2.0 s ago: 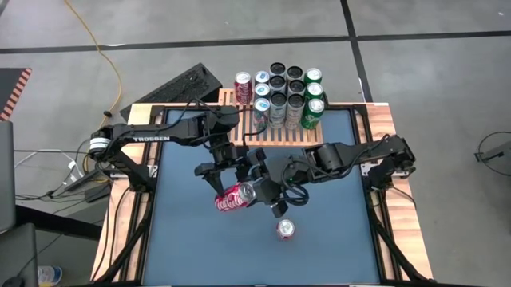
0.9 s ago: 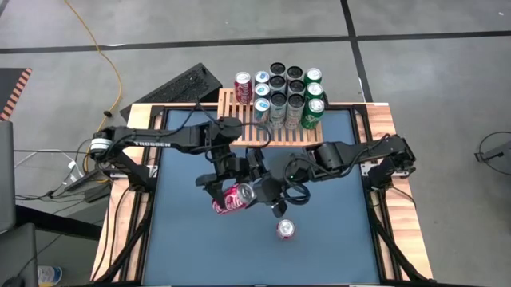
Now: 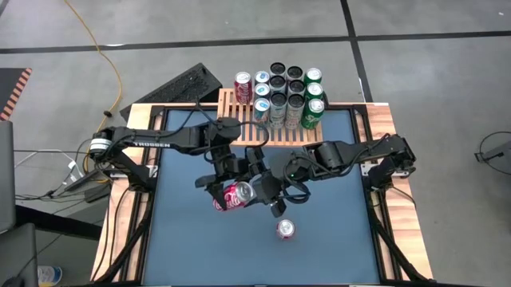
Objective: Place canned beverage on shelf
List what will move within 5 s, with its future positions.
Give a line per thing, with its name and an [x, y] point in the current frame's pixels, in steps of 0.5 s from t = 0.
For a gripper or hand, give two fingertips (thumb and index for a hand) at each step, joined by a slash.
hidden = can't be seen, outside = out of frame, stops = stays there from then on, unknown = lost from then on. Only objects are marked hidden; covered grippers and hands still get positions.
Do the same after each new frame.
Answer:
red Coca-Cola can: [233, 196] [235, 190] [237, 185] [244, 153] [223, 99] [226, 100] [233, 107] [235, 111] [236, 112] stops
robot's left gripper: [246, 204]/[229, 207] [248, 195]/[231, 199] [248, 193]/[231, 196] [258, 159]/[245, 167] [232, 87]/[228, 105] [238, 95]/[233, 109] [243, 99]/[238, 110] [244, 106]/[241, 118] [245, 104]/[244, 118] stops
robot's right gripper: [243, 197]/[236, 182] [248, 192]/[243, 176] [248, 187]/[245, 169] [278, 178]/[281, 154] [304, 175]/[314, 152] [304, 169]/[316, 148] stops

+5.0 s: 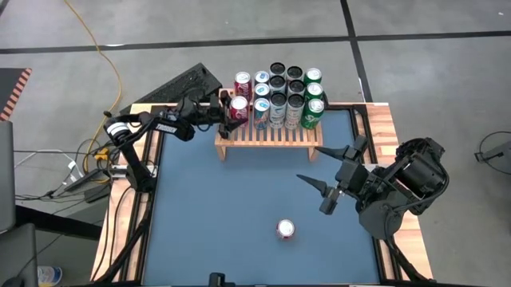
operator's hand: outside outside outside outside outside [217, 285]/[215, 277] [211, 281]/[206, 275] [201, 274]/[194, 271] [179, 280]/[172, 277] outside outside
robot's left gripper: [248, 105]/[247, 119] [253, 106]/[251, 117] [252, 109]/[248, 122] [251, 111]/[247, 123] [251, 111]/[246, 123] [252, 111]/[247, 124] [249, 112]/[241, 124] [241, 103]/[236, 115] [230, 98]/[226, 110] [226, 120]/[228, 132] [233, 139]/[234, 147]

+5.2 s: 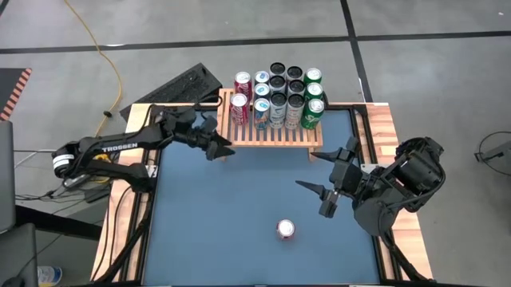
robot's left gripper: [233, 144]/[235, 151] [229, 129]/[229, 130] [228, 116]/[228, 116] [238, 118]/[238, 118] [235, 120]/[235, 120] [234, 153]/[233, 156] [250, 190]/[240, 204] [276, 215]/[267, 233] [291, 222]/[284, 239] stops
robot's right gripper: [301, 176]/[311, 154] [302, 176]/[311, 154] [302, 176]/[311, 154] [303, 176]/[312, 154] [303, 178]/[312, 156] [303, 190]/[311, 169] [302, 206]/[311, 188] [308, 225]/[316, 206] [317, 240]/[323, 220] stops

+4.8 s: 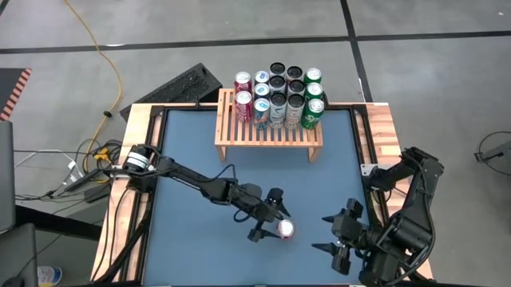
red Coca-Cola can: [285, 230] [285, 230] [285, 230] [285, 231] [283, 226] [270, 197] [248, 156] [240, 129] [239, 122] stops
robot's left gripper: [291, 218]/[281, 238] [291, 219]/[282, 239] [293, 221]/[284, 241] [293, 225]/[283, 244] [290, 225]/[284, 240] [280, 196]/[281, 214] [240, 131]/[247, 146] [239, 114]/[245, 128] [244, 114]/[250, 127] [240, 109]/[247, 122] [240, 110]/[247, 125]
robot's right gripper: [317, 240]/[323, 220] [316, 239]/[322, 220] [316, 240]/[322, 220] [316, 241]/[322, 221] [315, 241]/[321, 221] [315, 239]/[321, 219] [311, 228]/[319, 209] [307, 221]/[316, 203] [306, 218]/[315, 200] stops

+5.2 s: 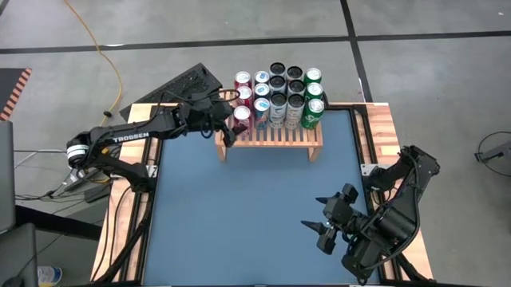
robot's left gripper: [241, 111]/[248, 128] [234, 111]/[241, 127] [227, 114]/[235, 130] [233, 121]/[238, 130] [235, 127]/[237, 130] [222, 88]/[223, 89] [228, 77]/[228, 77] [234, 79]/[234, 79] [235, 77]/[235, 77] [236, 78]/[236, 78] [221, 71]/[221, 71]
robot's right gripper: [307, 217]/[316, 199] [307, 217]/[316, 199] [307, 216]/[317, 198] [306, 213]/[315, 196] [305, 212]/[314, 195] [303, 208]/[313, 192] [298, 200]/[310, 185] stops

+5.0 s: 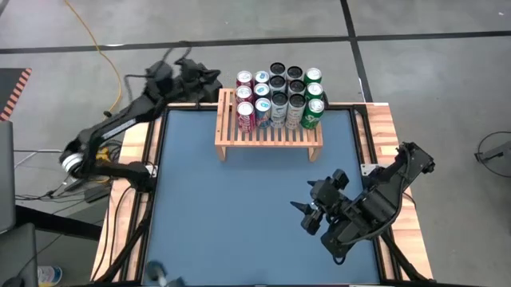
robot's left gripper: [221, 71]/[221, 71] [172, 92]/[172, 92] [176, 125]/[176, 125] [176, 136]/[176, 136] [191, 169]/[191, 169] [182, 179]/[182, 179] [180, 180]/[180, 180] [155, 196]/[155, 196] [158, 185]/[158, 185] [178, 197]/[178, 197] [186, 195]/[186, 195]
robot's right gripper: [297, 198]/[308, 182] [294, 171]/[304, 151] [339, 131]/[351, 114] [349, 149]/[353, 137] [345, 154]/[349, 144] [361, 177]/[358, 162] [366, 192]/[354, 167] [351, 177]/[338, 156] [376, 170]/[365, 152] [346, 177]/[339, 160] [328, 188]/[323, 172]

